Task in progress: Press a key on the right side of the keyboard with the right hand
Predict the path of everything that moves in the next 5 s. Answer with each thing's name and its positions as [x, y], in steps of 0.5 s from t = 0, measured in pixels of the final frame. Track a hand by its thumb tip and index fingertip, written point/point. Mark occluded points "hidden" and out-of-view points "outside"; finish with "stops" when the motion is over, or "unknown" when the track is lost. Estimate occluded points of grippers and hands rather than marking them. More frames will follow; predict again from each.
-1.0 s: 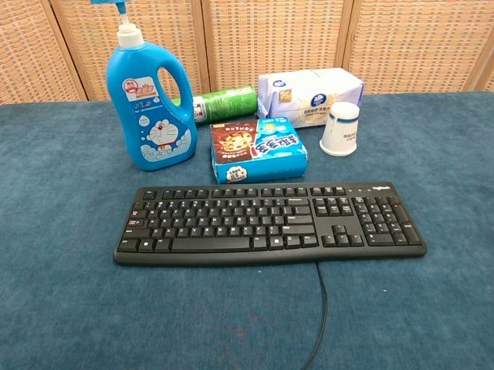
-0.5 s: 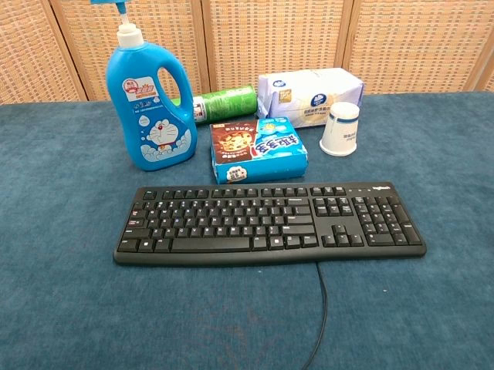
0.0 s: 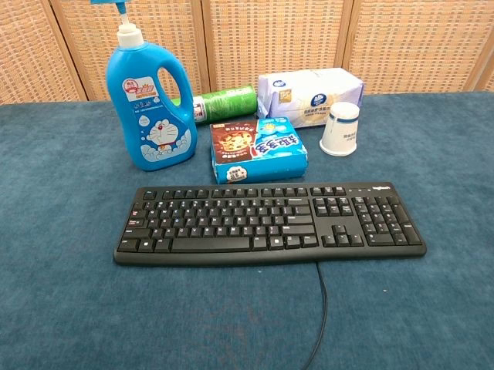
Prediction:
five-fingered robot hand: outside outside outside [469, 207]/[414, 164] [423, 233]/[373, 197] [410, 241]/[366, 207] [408, 245]/[365, 212] [404, 248]/[362, 217] [406, 250]/[364, 219] [408, 251]/[365, 220] [415, 236]/[372, 202]

